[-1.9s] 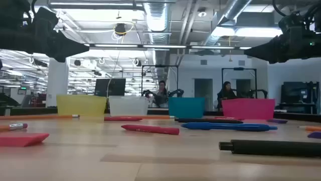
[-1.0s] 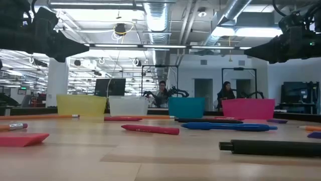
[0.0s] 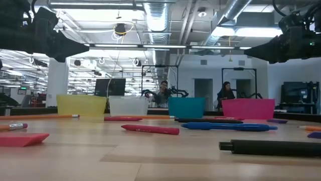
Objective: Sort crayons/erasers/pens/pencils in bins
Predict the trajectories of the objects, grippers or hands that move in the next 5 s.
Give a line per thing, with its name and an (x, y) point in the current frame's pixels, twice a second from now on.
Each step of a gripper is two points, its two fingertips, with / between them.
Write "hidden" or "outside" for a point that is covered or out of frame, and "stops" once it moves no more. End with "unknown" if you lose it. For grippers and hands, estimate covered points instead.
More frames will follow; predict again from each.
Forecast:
robot's right gripper: (246, 54)/(246, 54) (246, 50)/(246, 50) (249, 27)/(249, 27) (239, 55)/(239, 55) (236, 50)/(236, 50) (226, 52)/(226, 52) (219, 69)/(219, 69) (221, 100)/(221, 100) (220, 117)/(220, 115) (220, 123)/(220, 121) (220, 123)/(220, 123)

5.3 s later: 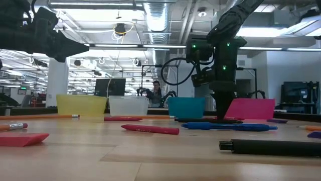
pink-red crayon: (220, 119) (220, 119) (215, 114) (224, 91) (232, 72) hidden hidden hidden hidden hidden hidden
robot's right gripper: (220, 124)/(220, 123) (220, 123)/(220, 123) (216, 114)/(216, 114) (214, 82)/(214, 82) (235, 78)/(236, 78) (241, 103)/(242, 103) (240, 110)/(241, 110) (239, 111)/(241, 110) (234, 92)/(234, 92) (205, 69)/(205, 69) (198, 54)/(198, 54)

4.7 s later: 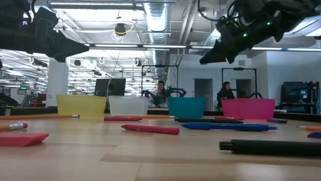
orange pencil: (38, 117) (38, 117) (38, 117) (38, 117) (38, 117) (38, 117) (60, 100) (81, 83) (108, 64) (132, 63) (133, 87)
robot's left gripper: (89, 50)/(89, 50) (89, 46)/(89, 46) (99, 52)/(99, 52) (68, 91)/(68, 91) (62, 112)/(63, 112) (62, 120)/(63, 120) (64, 119)/(64, 119) (87, 96)/(87, 95) (132, 48)/(132, 47) (146, 47)/(146, 47) (144, 83)/(145, 83)
robot's right gripper: (200, 60)/(200, 60) (198, 54)/(198, 54) (197, 52)/(197, 52) (198, 58)/(198, 59) (199, 60)/(199, 60) (199, 61)/(199, 61) (199, 61)/(199, 61) (199, 61)/(199, 61) (200, 62)/(200, 62) (200, 62)/(200, 63) (201, 65)/(201, 65)

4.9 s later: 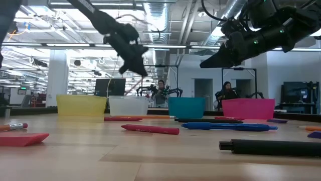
robot's left gripper: (145, 78)/(145, 77) (142, 92)/(142, 92) (138, 98)/(139, 98) (140, 97)/(141, 97) (140, 97)/(142, 97) (130, 79)/(130, 79) (130, 96)/(130, 97) (130, 101)/(130, 101) (137, 101)/(137, 101) (141, 90)/(141, 90) (130, 92)/(130, 92)

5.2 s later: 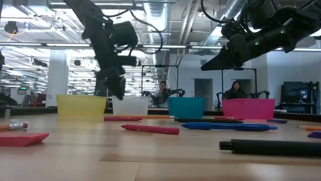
purple eraser: (277, 121) (277, 121) (277, 121) (277, 121) (277, 121) (277, 121) (277, 121) (277, 121) (277, 120) (273, 117) (264, 113)
robot's left gripper: (120, 100)/(120, 100) (113, 103)/(113, 103) (113, 93)/(113, 93) (136, 70)/(136, 70) (146, 59)/(146, 59) (147, 60)/(147, 60) (149, 57)/(149, 57) (149, 57)/(149, 57) (149, 58)/(149, 58) stops
robot's right gripper: (202, 67)/(202, 67) (202, 67)/(202, 67) (202, 67)/(202, 67) (202, 68)/(202, 68) (207, 61)/(207, 61) (241, 60)/(241, 60) (288, 102)/(290, 102) (271, 114)/(286, 115) (272, 119)/(283, 120) (271, 124)/(278, 124) (260, 114)/(261, 114)

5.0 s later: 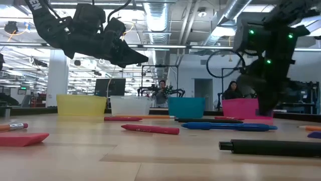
purple eraser: (264, 113) (220, 78) (189, 82) hidden hidden hidden hidden hidden hidden hidden hidden
robot's left gripper: (148, 60)/(148, 60) (148, 62)/(148, 62) (144, 70)/(144, 70) (144, 72)/(144, 72) (143, 72)/(143, 72) (143, 72)/(143, 72) (143, 74)/(143, 74) (142, 75)/(142, 75) (143, 75)/(143, 75) (153, 66)/(153, 66) (176, 91)/(176, 90)
robot's right gripper: (260, 114)/(261, 114) (216, 79)/(217, 79) (187, 83)/(187, 83) (182, 101)/(182, 101) (183, 109)/(183, 109) (182, 109)/(183, 108) (185, 104)/(189, 102) (185, 88)/(185, 88) (191, 66)/(191, 66) (201, 63)/(201, 63) (202, 66)/(202, 66)

